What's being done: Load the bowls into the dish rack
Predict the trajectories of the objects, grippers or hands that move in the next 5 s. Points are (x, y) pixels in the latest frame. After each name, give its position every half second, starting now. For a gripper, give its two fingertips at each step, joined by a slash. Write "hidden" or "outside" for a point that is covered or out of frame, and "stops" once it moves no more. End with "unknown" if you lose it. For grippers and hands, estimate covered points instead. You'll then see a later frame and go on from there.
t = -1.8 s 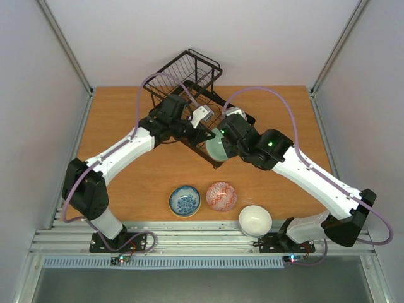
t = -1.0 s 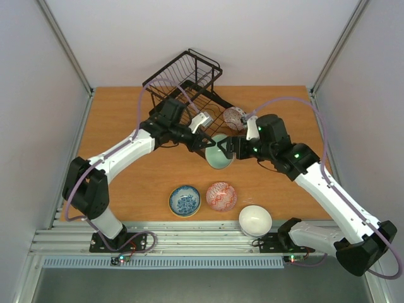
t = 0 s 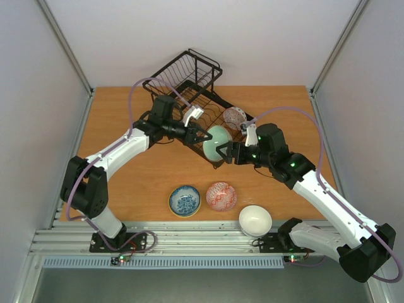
pale green bowl: (217, 143) (222, 129) (227, 118) hidden hidden hidden hidden hidden (229, 126) stops
robot's left gripper: (212, 135)/(213, 136) (211, 131)/(214, 135) (201, 121)/(211, 128) stops
robot's right gripper: (215, 148)/(228, 139) (217, 138)/(230, 130) (219, 117)/(231, 107) (226, 123)/(235, 111) (226, 126)/(234, 113) (231, 116)/(231, 115) (228, 124)/(234, 115) (229, 146)/(237, 139) (224, 187)/(231, 183) (222, 191)/(227, 188) (223, 189)/(223, 189)

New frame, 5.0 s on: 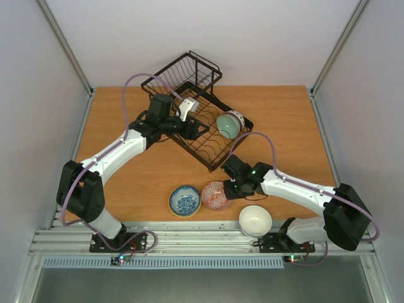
red patterned bowl: (217, 196) (220, 166) (223, 152) (221, 148) (221, 154) (220, 156) (220, 157) (223, 155) (219, 155) stops
robot's left gripper: (200, 121)/(210, 127) (213, 132)/(221, 141) (217, 139)/(223, 149) (217, 140)/(218, 141) (220, 148)/(220, 148) (220, 149)/(220, 149) (220, 148)/(220, 149) (219, 146)/(220, 147) (217, 146)/(218, 146) (217, 146)/(217, 147) (216, 143)/(217, 144)
robot's right gripper: (223, 189)/(223, 189) (229, 158)/(230, 158) (234, 143)/(234, 143) (229, 138)/(230, 137) (221, 141)/(235, 133) (217, 150)/(231, 143) (219, 151)/(228, 147) (229, 149)/(231, 148) (221, 146)/(233, 138) (216, 157)/(229, 149) (220, 156)/(225, 153)

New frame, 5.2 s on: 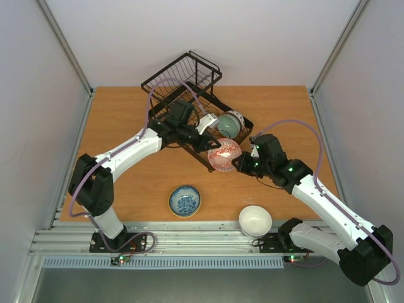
red patterned bowl: (224, 155) (216, 146) (214, 145) (213, 145) (214, 145) (216, 139) (222, 129) (226, 125) (225, 128) (224, 131) (223, 131)
robot's left gripper: (219, 142)/(220, 143) (213, 136)/(213, 136) (213, 137)/(213, 137) (212, 137)/(212, 137) (213, 136)/(213, 137) (212, 135)/(212, 135) (203, 125)/(212, 133) (192, 117)/(204, 124) stops
robot's right gripper: (228, 157)/(229, 157) (221, 147)/(232, 141) (219, 158)/(232, 149) (219, 153)/(230, 145) (215, 151)/(226, 143) (214, 147)/(221, 141) (214, 130)/(227, 122) (215, 129)/(227, 118) (215, 128)/(223, 115) (215, 134)/(222, 121) (212, 137)/(219, 124)

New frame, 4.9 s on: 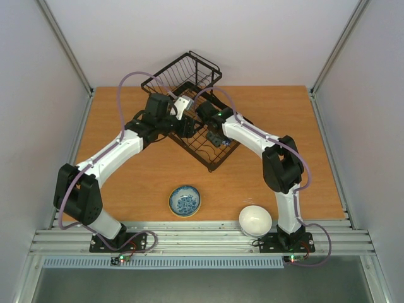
robot's right gripper: (213, 137)/(220, 124) (211, 137)/(218, 125) (213, 140)/(223, 122) (217, 136)/(229, 118) (215, 133)/(229, 116) (202, 174)/(206, 169) (192, 191)/(196, 186) (188, 191)/(192, 186) (186, 194)/(188, 191) stops

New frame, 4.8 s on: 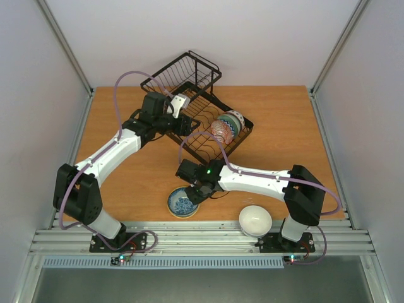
blue floral bowl: (183, 201) (187, 194) (191, 186) (195, 176) (204, 154) (211, 133) (211, 135) (211, 137) (210, 136) (216, 132) (223, 130)
robot's left gripper: (188, 116)/(200, 122) (188, 116)/(200, 122) (189, 116)/(201, 123) (192, 118)/(203, 125) (196, 122)/(205, 128) (198, 125)/(207, 130) (203, 128)/(203, 128) (205, 131)/(205, 131) (207, 131)/(207, 131) (207, 131)/(208, 131) (192, 118)/(202, 123)
robot's right gripper: (186, 197)/(189, 193) (187, 193)/(187, 193) (192, 182)/(192, 182) (203, 160)/(203, 160) (220, 133)/(220, 133) (219, 119)/(219, 119) (216, 122)/(223, 116) (212, 135)/(228, 126) (209, 139)/(220, 132) (212, 137)/(222, 131) (217, 126)/(228, 118)

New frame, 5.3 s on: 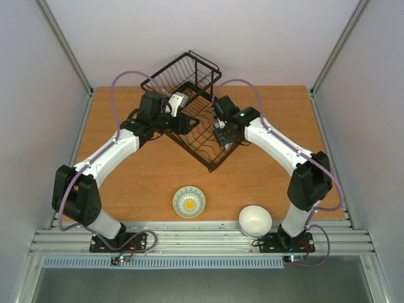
robot's left gripper: (188, 115)/(199, 120) (187, 116)/(198, 121) (180, 114)/(192, 119) (177, 112)/(190, 116) (176, 112)/(188, 115) (176, 112)/(188, 115) (177, 112)/(189, 115) stops
robot's right gripper: (215, 135)/(225, 125) (212, 139)/(219, 127) (211, 142)/(218, 130) (210, 142)/(216, 130) (209, 142)/(214, 130) (209, 144)/(218, 126) (213, 137)/(223, 120) (211, 141)/(221, 131) (195, 191)/(201, 184) (190, 195)/(195, 189) (192, 197)/(195, 194)

